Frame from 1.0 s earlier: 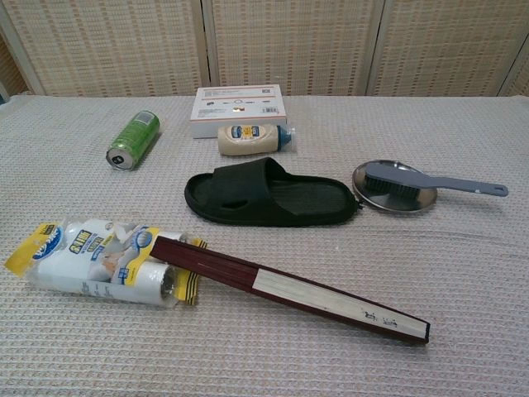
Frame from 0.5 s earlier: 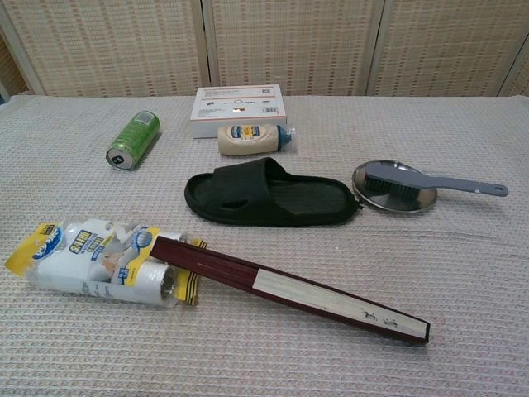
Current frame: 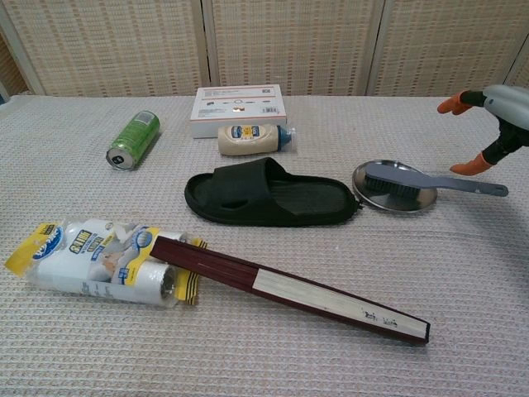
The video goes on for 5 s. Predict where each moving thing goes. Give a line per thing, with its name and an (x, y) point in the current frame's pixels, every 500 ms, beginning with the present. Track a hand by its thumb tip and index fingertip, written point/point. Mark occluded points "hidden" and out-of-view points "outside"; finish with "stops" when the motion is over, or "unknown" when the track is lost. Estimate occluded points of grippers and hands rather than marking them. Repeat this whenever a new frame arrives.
grey shoe brush: (428, 181) (428, 181) (428, 181) (429, 183) (429, 188) (420, 184) (397, 173) (365, 171) (357, 179) (335, 188) (327, 190)
robot hand with orange fingertips: (451, 169)/(439, 110) (407, 191)/(399, 153) (392, 197)/(386, 166) (390, 194)/(389, 171) (387, 193)/(395, 180) (381, 183)/(395, 175) (365, 172)/(385, 163) (340, 177)/(355, 155) (328, 190)/(332, 165) (308, 203)/(310, 181) (296, 205)/(297, 186)

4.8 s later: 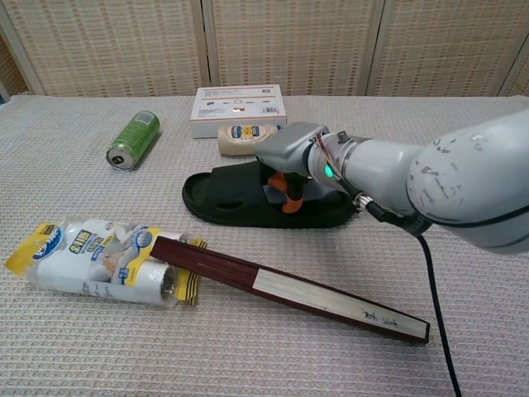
grey shoe brush: (317, 193) (342, 187) (322, 194) (334, 198) (334, 198) (353, 180) (399, 165) (428, 177) (429, 184) (429, 179) (429, 179)
black slipper: (269, 197) (268, 197) (272, 196) (280, 198) (285, 199) (280, 198) stops
robot hand with orange fingertips: (284, 209)/(285, 188) (312, 199)/(315, 183) (292, 210)/(294, 195) (305, 213)/(309, 199) (305, 213)/(308, 199) (322, 196)/(328, 179) (365, 178)/(375, 161) (389, 186)/(401, 171) (393, 191)/(393, 172) (411, 180)/(393, 146) (433, 172)/(407, 120)

